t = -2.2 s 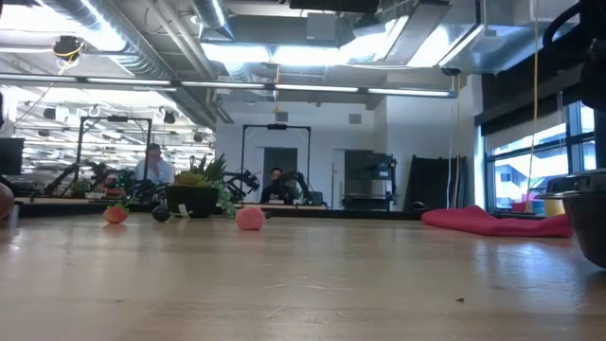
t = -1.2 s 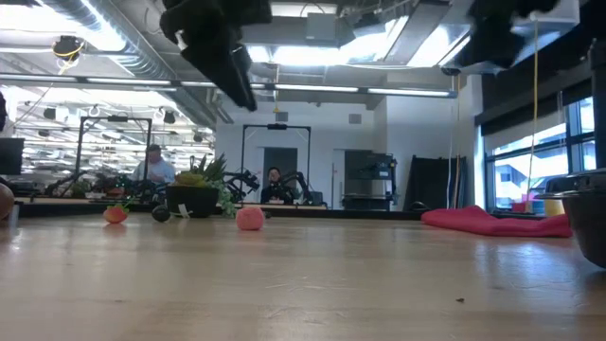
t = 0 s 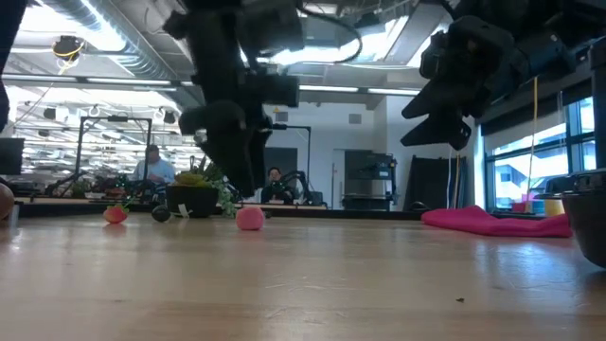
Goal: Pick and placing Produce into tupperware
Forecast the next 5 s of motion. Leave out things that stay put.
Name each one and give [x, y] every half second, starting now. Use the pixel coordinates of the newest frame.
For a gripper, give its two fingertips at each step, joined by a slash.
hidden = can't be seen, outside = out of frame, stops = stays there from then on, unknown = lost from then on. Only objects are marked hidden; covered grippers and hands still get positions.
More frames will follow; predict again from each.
pink toy peach: [250, 219] [250, 219] [250, 219] [250, 219] [251, 219] [273, 185] [334, 109] [363, 76] [381, 57] [380, 58] [384, 70]
robot's left gripper: [262, 188]/[250, 197] [258, 212]/[250, 218] [254, 228]/[244, 235] [251, 231]/[245, 236] [251, 232]/[247, 236] [266, 204]/[262, 205] [341, 115]/[339, 115] [369, 85]/[369, 87] [387, 63]/[388, 63] stops
robot's right gripper: [402, 117]/[401, 143] [406, 118]/[403, 144] [407, 120]/[404, 145] [408, 118]/[404, 145] [408, 118]/[405, 145] [401, 108]/[401, 140] [382, 74]/[384, 113] [377, 54]/[376, 94] [376, 45]/[374, 86] [378, 46]/[375, 71] [379, 48]/[376, 69]

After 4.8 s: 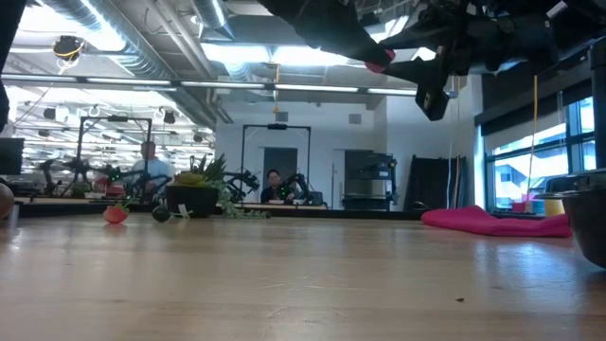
pink toy peach: [380, 59] [389, 88] [540, 63] hidden hidden hidden hidden hidden hidden hidden hidden
robot's left gripper: [387, 62]/[388, 62] [368, 77]/[364, 79] [336, 97]/[330, 99] [334, 99]/[329, 100] [331, 103]/[324, 102] [328, 101]/[325, 97] [249, 42]/[245, 36] [210, 72]/[203, 64] [199, 118]/[168, 100] [198, 121]/[166, 99] [147, 114]/[94, 68]
robot's right gripper: [379, 47]/[376, 68] [387, 78]/[386, 97] [502, 75]/[500, 104] outside outside outside [589, 112]/[579, 149] [398, 30]/[389, 63] [371, 57]/[370, 79] stops

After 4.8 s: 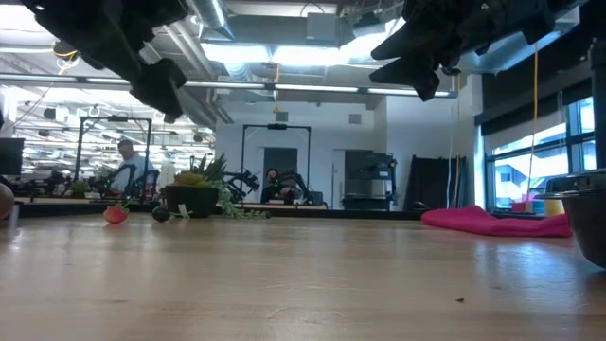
pink toy fruit: hidden hidden hidden hidden hidden hidden hidden [32, 205] [171, 131] [298, 58] [344, 26]
robot's left gripper: [178, 116]/[136, 80] [70, 144]/[28, 105] outside outside outside outside outside outside [195, 141]/[187, 135] [336, 44]/[334, 43] [352, 29]/[354, 30]
robot's right gripper: [372, 58]/[369, 79] [372, 58]/[369, 79] [371, 58]/[369, 78] [372, 58]/[369, 79] [372, 58]/[369, 79] [372, 58]/[369, 79] [371, 57]/[370, 80] [371, 57]/[370, 80] [376, 65]/[378, 91] [366, 38]/[366, 67] [360, 11]/[358, 41]

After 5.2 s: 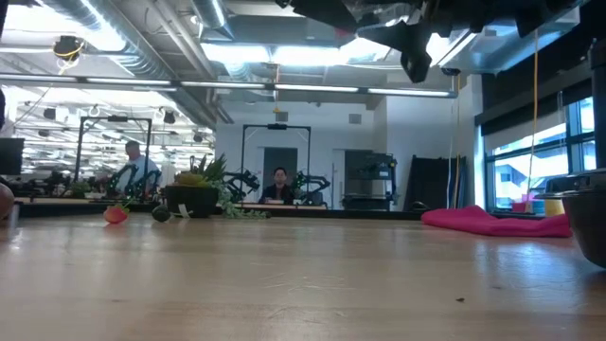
pink toy fruit: [344, 26] [356, 12] [361, 9] [414, 12] [466, 15] [578, 19] hidden hidden hidden hidden hidden
robot's left gripper: [354, 29]/[356, 30] [369, 8]/[371, 8] [372, 4]/[374, 3] [371, 6]/[373, 5] [359, 11]/[359, 14] [310, 77]/[304, 76] [309, 79]/[303, 79] [309, 79]/[303, 79] [301, 85]/[293, 86] [254, 98]/[247, 96] [197, 131]/[200, 132]
robot's right gripper: [361, 2]/[358, 34] outside/[356, 25] outside/[357, 15] [360, 2]/[358, 14] [375, 36]/[373, 48] outside/[569, 25] outside outside outside outside [437, 45]/[433, 86]

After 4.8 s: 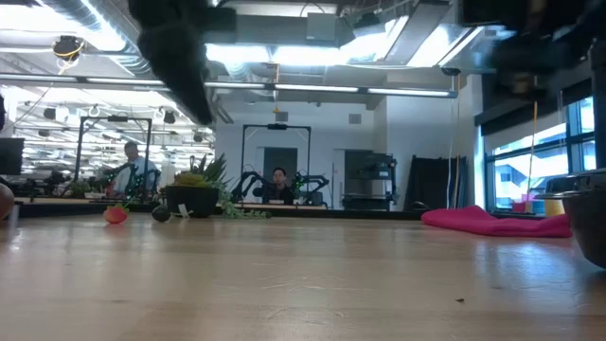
dark round toy fruit: [161, 213] [161, 213] [161, 213] [161, 213] [161, 213] [161, 213] [161, 213] [161, 213] [159, 214] [157, 214] [148, 214]
robot's left gripper: [212, 123]/[210, 123] [197, 133]/[202, 134] [217, 125]/[226, 122] [174, 146]/[189, 146] [170, 175]/[180, 179] [160, 211]/[168, 220] [158, 218]/[167, 225] [157, 219]/[166, 225] stops
robot's right gripper: outside/[492, 61] [391, 84]/[394, 104] [389, 91]/[392, 109] [390, 93]/[393, 110] [392, 96]/[395, 113] [392, 103]/[395, 119] stops

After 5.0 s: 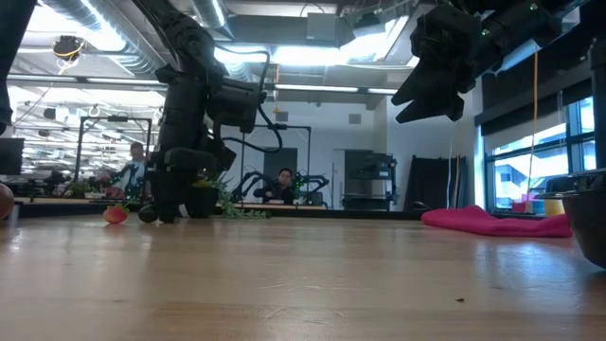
dark round toy fruit: [148, 214] [202, 182] [257, 149] hidden hidden hidden hidden hidden hidden hidden hidden
robot's left gripper: [159, 222]/[161, 224] [160, 223]/[160, 223] [233, 177]/[233, 177] [390, 6]/[389, 6] outside outside outside outside outside [422, 44]/[425, 25] [301, 64]/[307, 57]
robot's right gripper: [392, 104]/[396, 121] [392, 104]/[396, 121] [392, 104]/[396, 121] [398, 112]/[402, 128] [398, 112]/[402, 128] [411, 127]/[417, 142] [411, 127]/[417, 142] [411, 127]/[417, 142] [415, 130]/[420, 144] [418, 133]/[423, 147] [421, 136]/[427, 150]

